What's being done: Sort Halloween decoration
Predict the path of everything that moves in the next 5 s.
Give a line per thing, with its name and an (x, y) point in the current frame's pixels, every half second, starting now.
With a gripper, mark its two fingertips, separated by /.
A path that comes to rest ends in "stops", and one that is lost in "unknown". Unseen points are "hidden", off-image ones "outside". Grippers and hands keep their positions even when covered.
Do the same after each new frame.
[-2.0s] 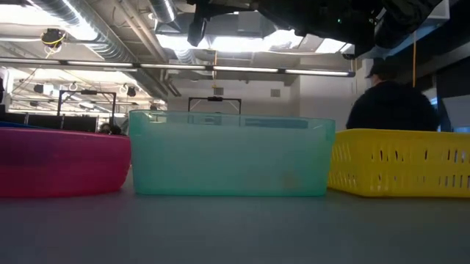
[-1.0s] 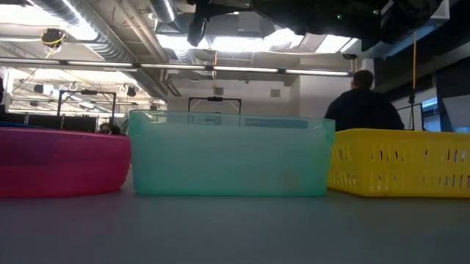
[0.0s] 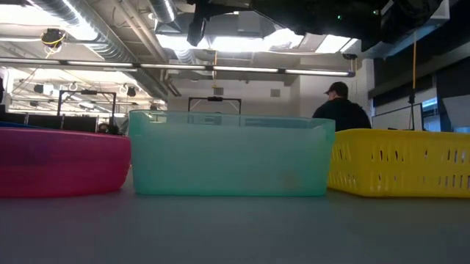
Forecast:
robot's left gripper: (257, 7)/(258, 2) (256, 9)/(258, 4) (256, 11)/(259, 1) (253, 16)/outside (252, 10)/outside (250, 16)/outside (248, 21)/(254, 4) (246, 26)/(252, 10) stops
robot's right gripper: (254, 6)/(252, 6) (254, 6)/(252, 6) (254, 6)/(252, 6) (254, 6)/(252, 7) (263, 30)/(261, 30) (376, 65)/(364, 76) outside outside outside (407, 120)/(395, 126) (373, 154)/(370, 155)

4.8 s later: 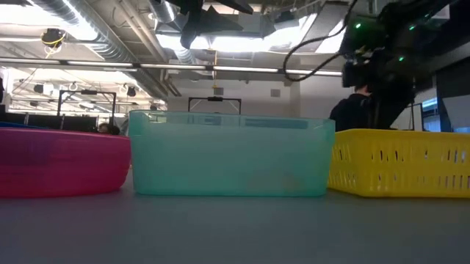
robot's left gripper: (245, 28)/(252, 12) (245, 28)/(252, 12) (245, 28)/(252, 12) (245, 28)/(252, 13) (245, 28)/(252, 13) (245, 28)/(252, 13) (245, 28)/(252, 13) (245, 28)/(252, 13) (245, 28)/(252, 13) (245, 27)/(252, 12) (224, 21)/(229, 7)
robot's right gripper: (376, 135)/(370, 139) (379, 172)/(377, 172) (374, 175)/(373, 174) (379, 183)/(377, 181) (379, 183)/(378, 182) (379, 183)/(379, 182) (372, 167)/(372, 167) (353, 148)/(353, 148) (352, 148)/(352, 148) (327, 132)/(327, 132) (270, 92)/(270, 92)

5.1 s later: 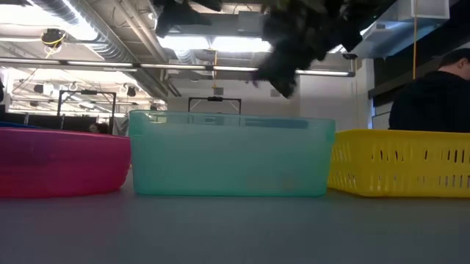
purple toy spider: (253, 78) (183, 36) (102, 65) hidden hidden hidden hidden hidden hidden hidden hidden
robot's left gripper: (214, 23)/(220, 10) (197, 26)/(202, 15) (195, 32)/(201, 21) (192, 35)/(198, 25) (192, 36)/(198, 26) (181, 60)/(189, 53) (155, 101)/(164, 99) (139, 130)/(148, 130) (131, 151)/(141, 152) (126, 159)/(135, 161) (129, 163)/(139, 165)
robot's right gripper: (254, 75)/(254, 75) (191, 25)/(191, 25) (105, 60)/(105, 60) (94, 51)/(99, 67) (143, 34)/(140, 53) (237, 81)/(232, 90) (274, 91)/(271, 96) (274, 91)/(271, 96) (275, 92)/(272, 97) stops

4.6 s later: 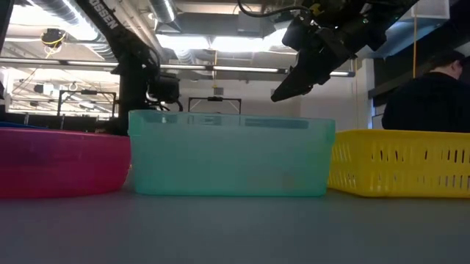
robot's left gripper: (126, 163)/(136, 164) (131, 163)/(140, 165) (127, 167)/(136, 169) (126, 172)/(134, 173) (128, 171)/(135, 172) (145, 164)/(151, 164) (141, 166)/(147, 166) (139, 169)/(145, 168) (140, 168)/(144, 168) (145, 169)/(150, 168) (163, 162)/(167, 158)

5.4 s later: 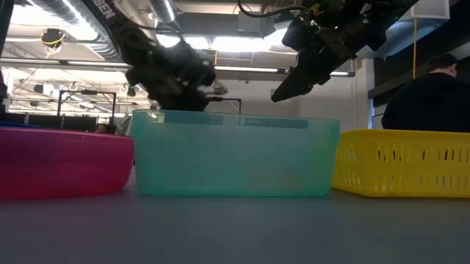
orange foil-wrapped candy: hidden (233, 108) (246, 154) (252, 186) (249, 186) stops
robot's left gripper: (207, 138)/(211, 132) (236, 115)/(239, 107) (231, 117)/(237, 101) (231, 120)/(240, 101) (232, 119)/(242, 101) (232, 119)/(242, 101) (232, 119)/(242, 101) (232, 119)/(242, 101) (234, 91)/(242, 71) (179, 92)/(189, 82) (162, 106)/(172, 99)
robot's right gripper: (276, 94)/(274, 99) (276, 94)/(274, 99) (276, 94)/(274, 99) (275, 104)/(278, 105) (293, 129)/(300, 130) (293, 153)/(300, 155) (294, 171)/(301, 171) (296, 173)/(299, 173) (293, 172)/(294, 173) (252, 140)/(253, 142) (187, 52)/(188, 56)

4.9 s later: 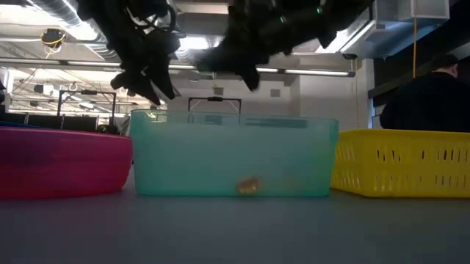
green plastic toy: (197, 66) (99, 36) (34, 35) (19, 80) (7, 116) hidden hidden hidden hidden hidden hidden
robot's left gripper: (162, 105)/(173, 98) (161, 106)/(172, 100) (163, 106)/(173, 99) (163, 106)/(173, 99) (163, 106)/(173, 99) (162, 106)/(173, 99) (162, 107)/(172, 100) (157, 116)/(167, 110) (137, 154)/(147, 153) (138, 169)/(145, 170) (138, 170)/(144, 171)
robot's right gripper: (201, 66)/(202, 69) (102, 17)/(105, 23) (28, 33)/(35, 40) (17, 51)/(24, 57) (7, 42)/(34, 64) (67, 39)/(79, 60) (173, 26)/(167, 42) (263, 55)/(257, 64) (285, 48)/(279, 57) (284, 53)/(279, 61) (285, 53)/(279, 61)

